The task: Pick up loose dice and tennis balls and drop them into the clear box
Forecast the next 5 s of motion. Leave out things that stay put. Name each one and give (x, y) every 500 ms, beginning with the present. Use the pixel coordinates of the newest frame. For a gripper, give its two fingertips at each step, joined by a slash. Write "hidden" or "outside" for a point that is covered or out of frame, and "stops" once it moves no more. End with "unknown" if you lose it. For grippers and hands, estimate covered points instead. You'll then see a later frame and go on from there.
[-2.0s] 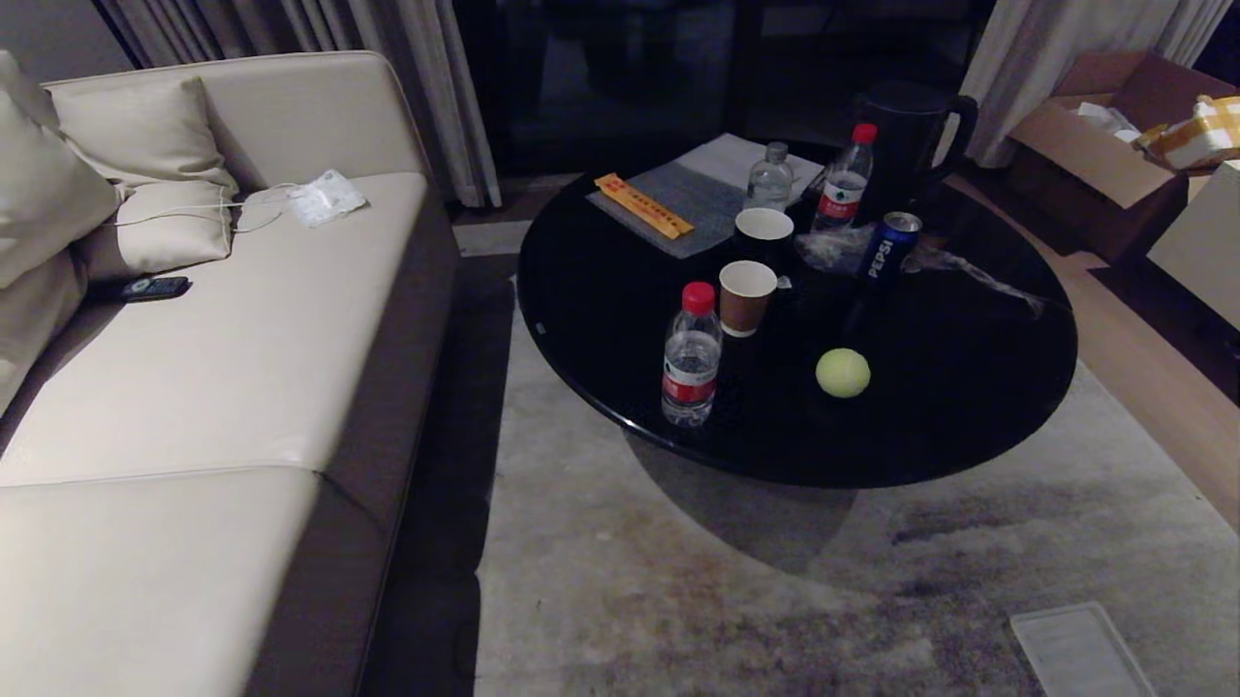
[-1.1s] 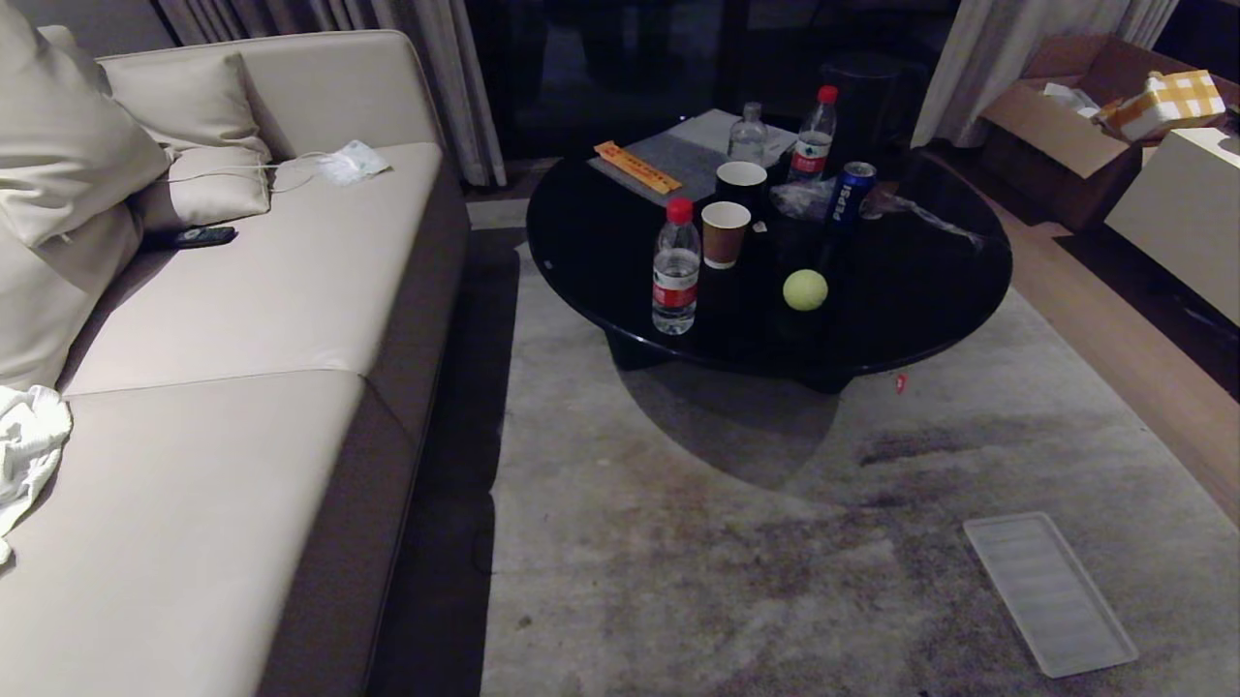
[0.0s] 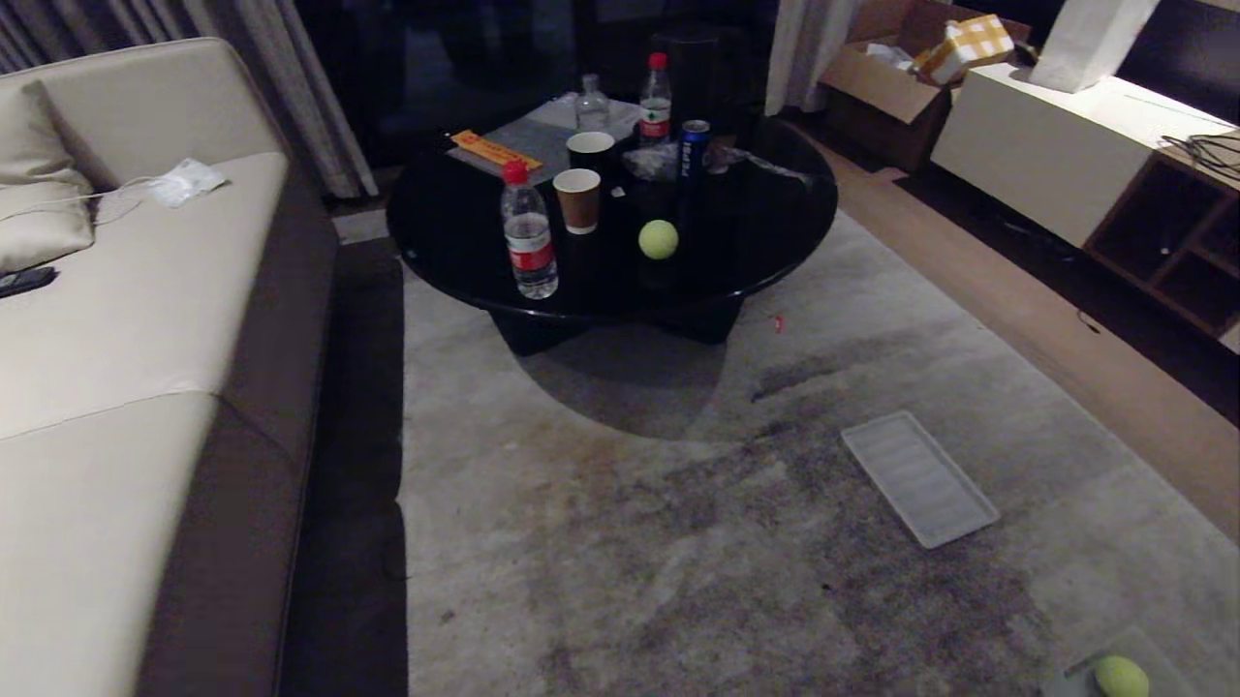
yellow-green tennis ball: (659, 238) (494, 262) (357, 282) (262, 295) (177, 296) (124, 267) (57, 238) (0, 215) hidden hidden hidden
robot's right gripper: outside outside outside outside outside outside outside outside outside outside (1179, 562)/outside

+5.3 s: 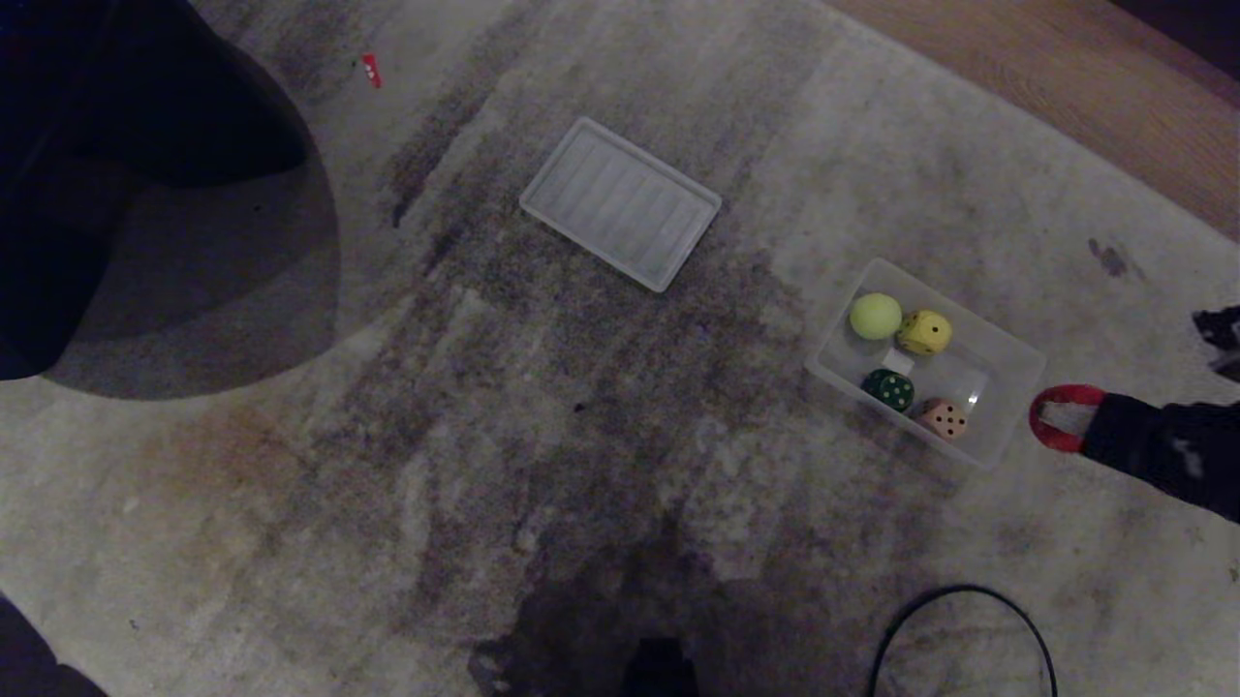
red die with white dots: (1069, 418) (1022, 390) (979, 376) (972, 390) (971, 391) (971, 391) (971, 391) (971, 391) (971, 391) (968, 393) (960, 400)
robot's right gripper: (1058, 454)/(1110, 473) (1013, 401)/(1053, 423) (1013, 390)/(1074, 424) (1037, 395)/(1088, 420) (1134, 445)/(1136, 446) outside outside outside outside outside outside

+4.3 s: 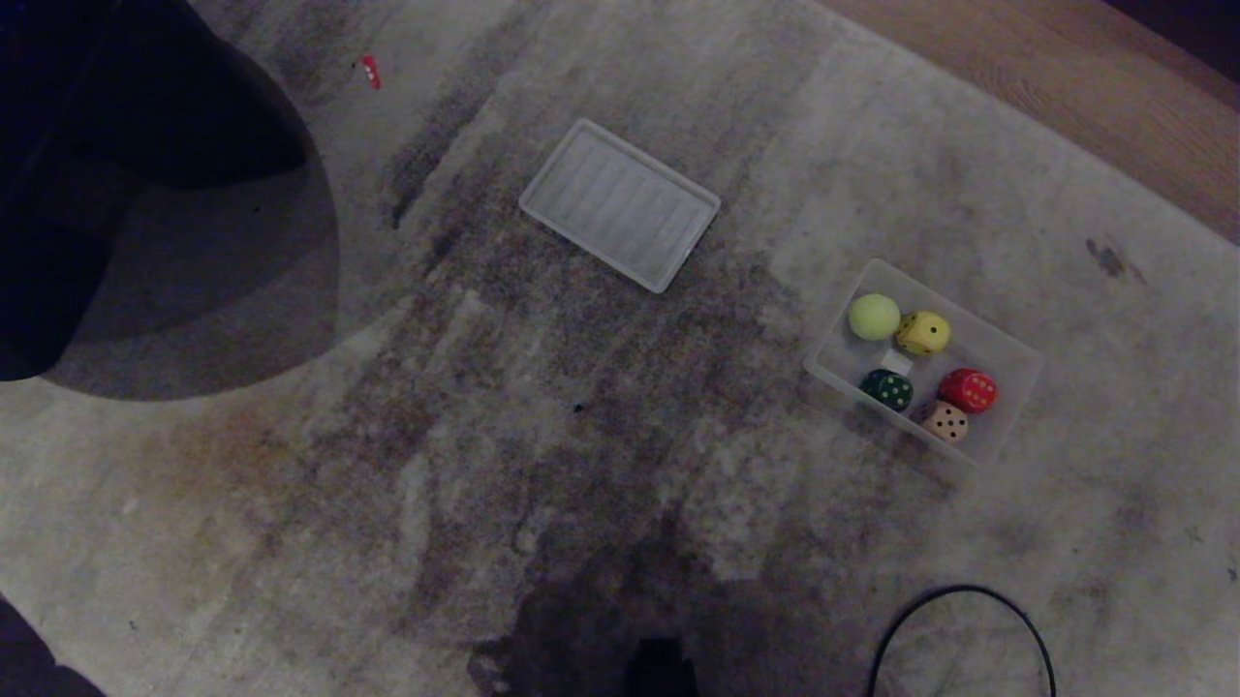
red die with white dots: (971, 391) (962, 398) (954, 405) (944, 415) (928, 438) (914, 463) (902, 488) (895, 513) (888, 540) (884, 568) (897, 593)
yellow-green tennis ball: hidden hidden hidden hidden (24, 225) (95, 254) (155, 283) (202, 312) (241, 340) (271, 367) (308, 375)

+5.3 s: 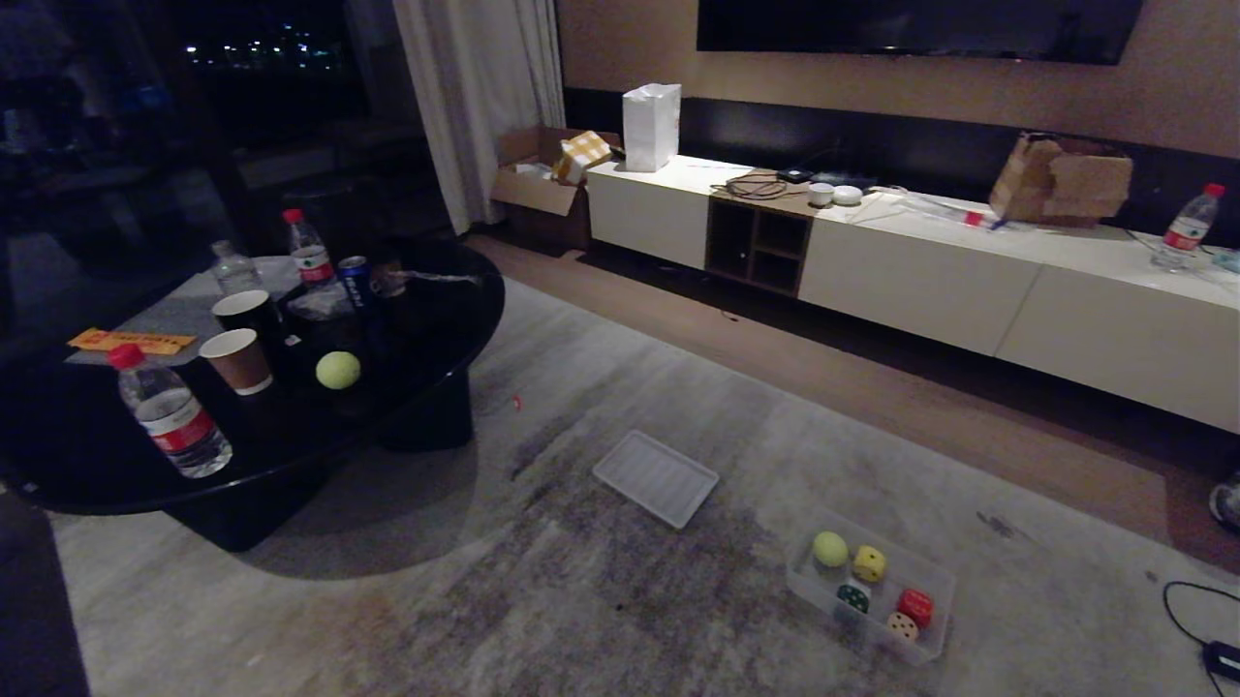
yellow-green tennis ball: (337, 370) (483, 349) (629, 329) (744, 323) (794, 344) (845, 365) (890, 397) (925, 445) (961, 494) (982, 530) (1003, 566)

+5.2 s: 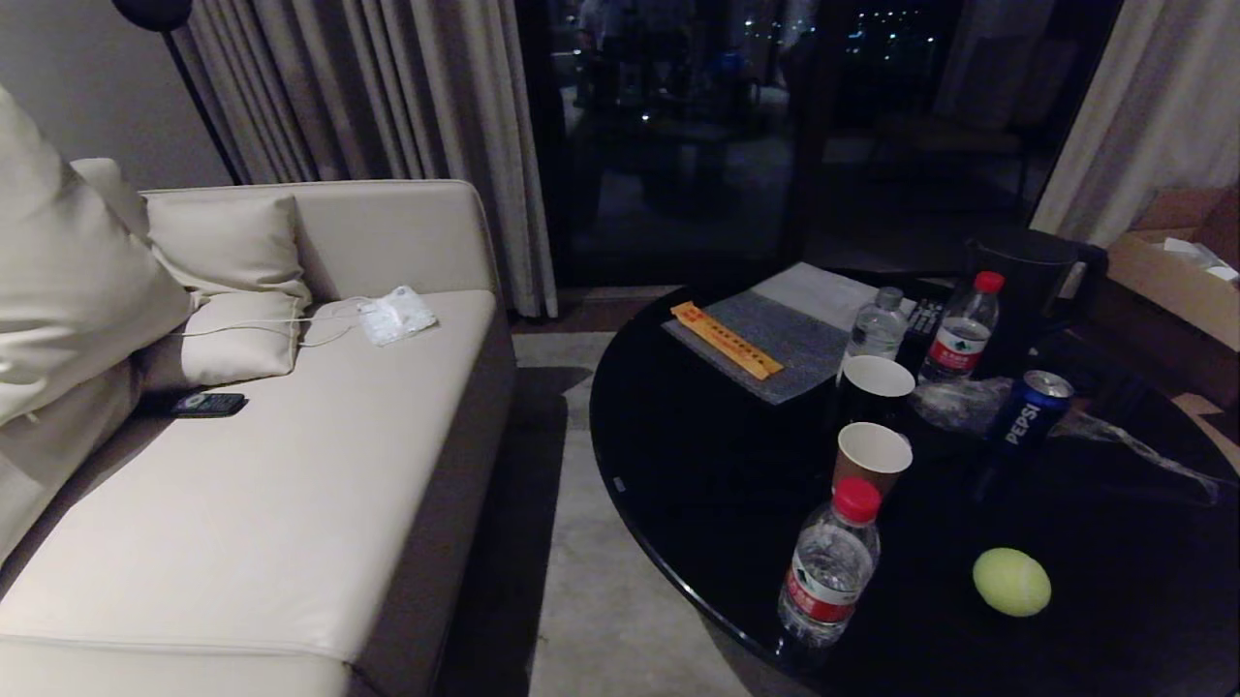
yellow-green tennis ball: (1011, 581) (908, 538) (930, 536) (955, 531) (982, 529) (991, 529) (992, 529) (992, 529) (992, 529) (992, 522) (992, 516)
robot's right gripper: outside outside outside outside outside outside (1236, 664)/(1238, 664) (1051, 548)/(1079, 549) (975, 548)/(1047, 544) (943, 563)/(1029, 557) (936, 549)/(998, 546)

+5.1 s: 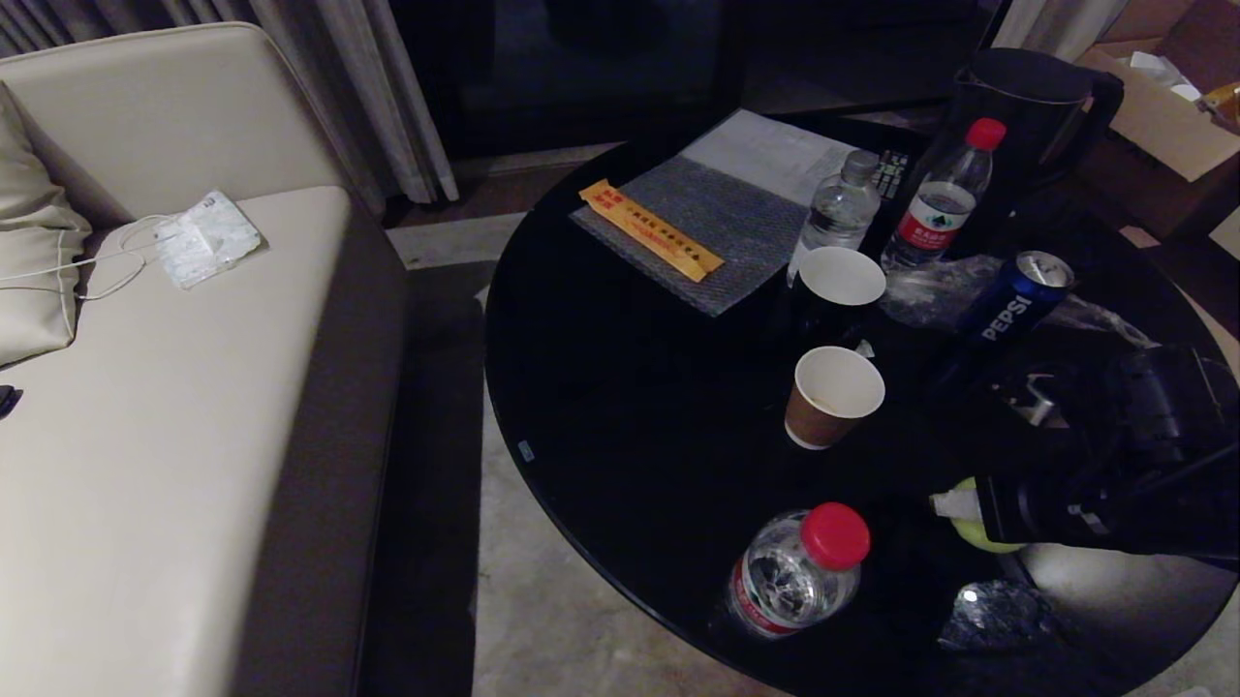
robot's right gripper: (936, 541)/(992, 538) (957, 549)/(1010, 545) (1080, 629)/(1147, 624) outside outside outside stops

